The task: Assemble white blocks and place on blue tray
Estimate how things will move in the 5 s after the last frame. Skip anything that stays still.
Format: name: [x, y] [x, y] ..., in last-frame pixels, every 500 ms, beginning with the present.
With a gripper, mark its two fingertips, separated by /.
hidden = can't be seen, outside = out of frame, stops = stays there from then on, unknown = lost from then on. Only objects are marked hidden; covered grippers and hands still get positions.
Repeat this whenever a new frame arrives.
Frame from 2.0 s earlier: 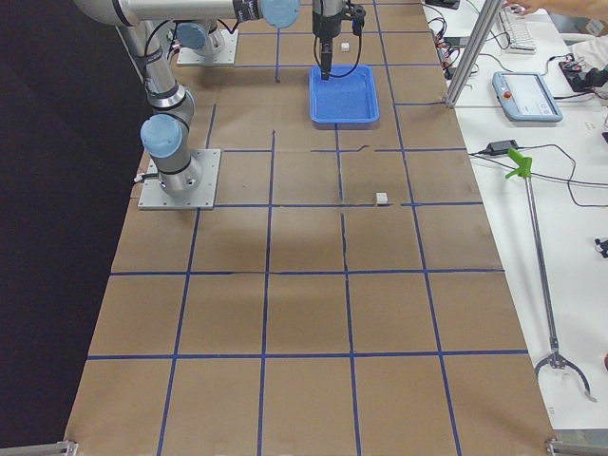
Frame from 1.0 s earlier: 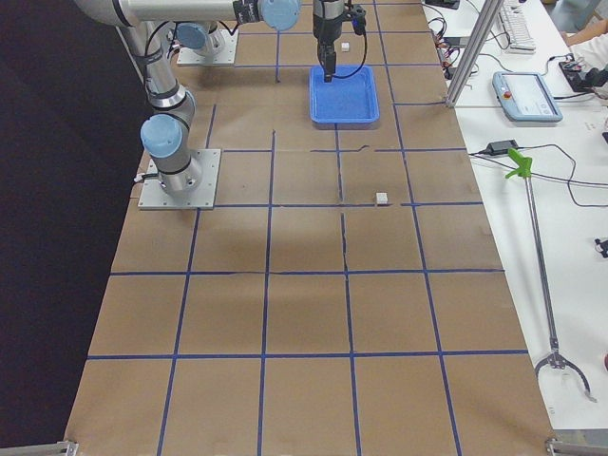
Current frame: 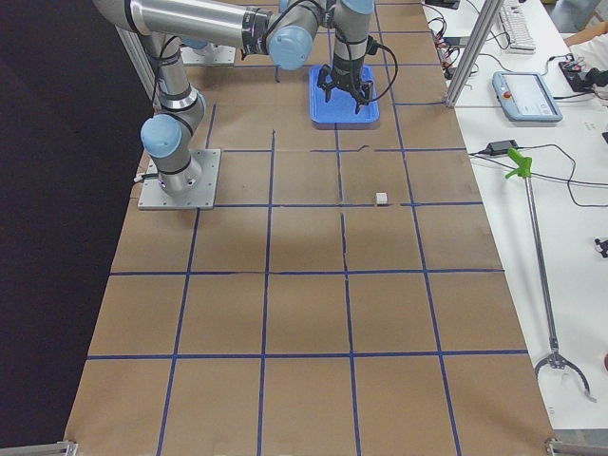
small white block: hidden hidden hidden hidden [345, 46] [347, 42] [347, 44] [344, 61] [340, 78] [341, 85] [340, 91]
robot's left gripper: outside outside/[337, 4] [344, 20]/[345, 31] [343, 37]/[344, 48] [343, 41]/[343, 50] [345, 41]/[345, 45] [347, 40]/[348, 45] [345, 59]/[345, 64] [339, 74]/[337, 79] [338, 79]/[333, 82] [344, 90]/[336, 92]
robot's right gripper: [329, 101]/[356, 112] [355, 133]/[386, 133] [366, 144]/[396, 142] [372, 166]/[402, 165] [376, 182]/[404, 182] [374, 190]/[400, 190] [367, 194]/[392, 194] [369, 194]/[388, 194] [373, 196]/[386, 196] [376, 198]/[386, 197] [381, 187]/[391, 186]

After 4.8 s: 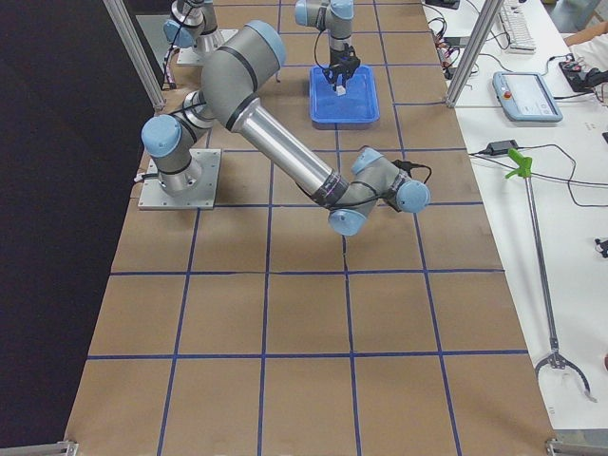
robot's left gripper: [343, 87]/[335, 89] [341, 93]/[333, 94] [339, 93]/[331, 94] [339, 92]/[330, 93] [344, 83]/[324, 86] [334, 36]/[314, 39] outside/[304, 2] outside outside stops
robot's right gripper: [380, 192]/[390, 192] [375, 172]/[385, 172] [357, 155]/[368, 154] [356, 152]/[366, 151] [358, 147]/[368, 147] [356, 136]/[366, 135] [356, 111]/[366, 110] [354, 96]/[362, 95] [343, 95]/[352, 95] [336, 96]/[344, 96] [332, 98]/[340, 98]

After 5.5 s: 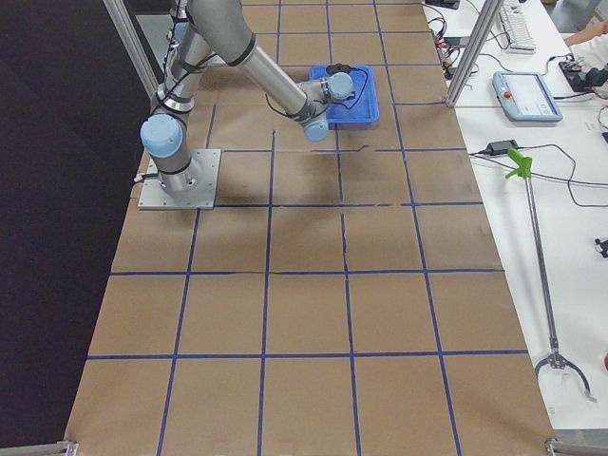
robot's right gripper: [331, 98]/[339, 98] [329, 98]/[337, 98] [329, 98]/[337, 98] [330, 98]/[338, 98] [330, 98]/[338, 98] [330, 98]/[338, 98] [330, 97]/[338, 97] [330, 97]/[339, 97] [333, 92]/[355, 94] [339, 92]/[361, 98] [340, 100]/[358, 114]

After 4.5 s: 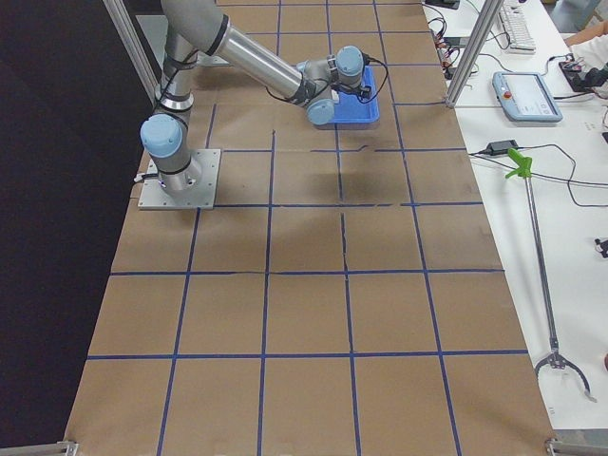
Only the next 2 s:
robot's right gripper: [339, 92]/[361, 98] [340, 100]/[358, 114] [336, 100]/[345, 119] [332, 74]/[333, 93] [328, 62]/[328, 82]

